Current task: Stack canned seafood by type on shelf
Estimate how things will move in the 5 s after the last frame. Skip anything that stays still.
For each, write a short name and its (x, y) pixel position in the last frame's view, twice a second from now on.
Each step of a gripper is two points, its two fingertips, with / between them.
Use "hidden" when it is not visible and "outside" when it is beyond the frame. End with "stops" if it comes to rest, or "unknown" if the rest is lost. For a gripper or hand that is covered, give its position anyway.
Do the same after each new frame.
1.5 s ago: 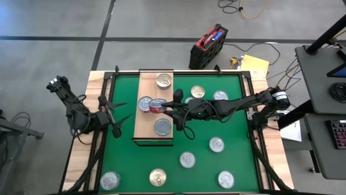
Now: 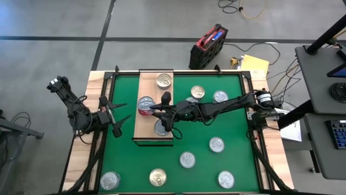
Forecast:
robot's left gripper: (128, 105)/(132, 114) (128, 105)/(132, 114) (128, 104)/(132, 114) (124, 99)/(129, 108) stops
robot's right gripper: (151, 113)/(151, 108) (150, 112)/(149, 108) (150, 111)/(149, 106) (152, 108)/(151, 103) (151, 106)/(150, 102) (152, 105)/(150, 101) (152, 108)/(151, 104) (153, 107)/(151, 103) (153, 106)/(151, 102) (150, 106)/(149, 101) (150, 106)/(148, 101)

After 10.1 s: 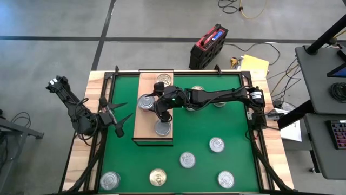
robot's left gripper: (128, 104)/(133, 113) (128, 104)/(133, 113) (128, 104)/(133, 113) (137, 118)/(139, 128) (144, 126)/(146, 137) (148, 130)/(151, 141) (153, 134)/(156, 144) (156, 138)/(159, 148) stops
robot's right gripper: (149, 109)/(146, 97) (149, 107)/(147, 96) (151, 111)/(149, 98) (159, 135)/(156, 124) (162, 143)/(159, 132) (175, 143)/(173, 132) (180, 144)/(177, 132) stops

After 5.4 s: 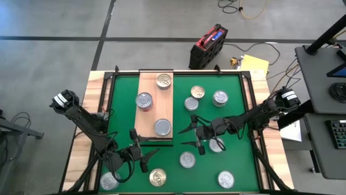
robot's left gripper: (156, 138)/(160, 148) (156, 139)/(159, 150) (154, 146)/(157, 157) (162, 159)/(165, 170) (159, 164)/(162, 174) (154, 169)/(156, 180) (150, 161)/(153, 171) (148, 156)/(152, 166) (147, 147)/(151, 156) stops
robot's right gripper: (180, 143)/(178, 134) (186, 144)/(184, 136) (194, 148)/(192, 140) (199, 149)/(197, 141) (203, 154)/(201, 146) (206, 147)/(206, 140) (200, 125)/(202, 121) (207, 119)/(207, 119) (214, 100)/(214, 100) (224, 98)/(224, 98) (220, 96)/(220, 95)

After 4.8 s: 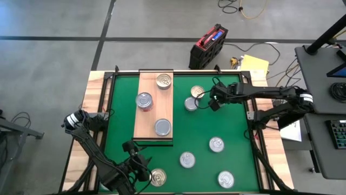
green-labelled silver pull-tab can: (220, 98) hidden hidden (214, 108) stops
robot's right gripper: (219, 96)/(219, 96) (221, 100)/(221, 100) (219, 103)/(219, 103) (211, 111)/(211, 111) (214, 111)/(214, 111) (217, 110)/(217, 110) (217, 111)/(217, 111) (217, 114)/(217, 114) (216, 116)/(216, 116) stops

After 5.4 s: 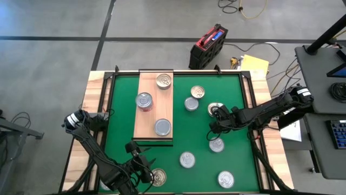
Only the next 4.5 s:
robot's right gripper: (218, 118)/(218, 118) (218, 118)/(218, 118) (215, 123)/(215, 123) (215, 122)/(215, 122) (214, 119)/(214, 119) (216, 111)/(215, 109) (218, 107)/(217, 100) (216, 105)/(216, 96) (219, 111)/(217, 101) (219, 111)/(216, 101)

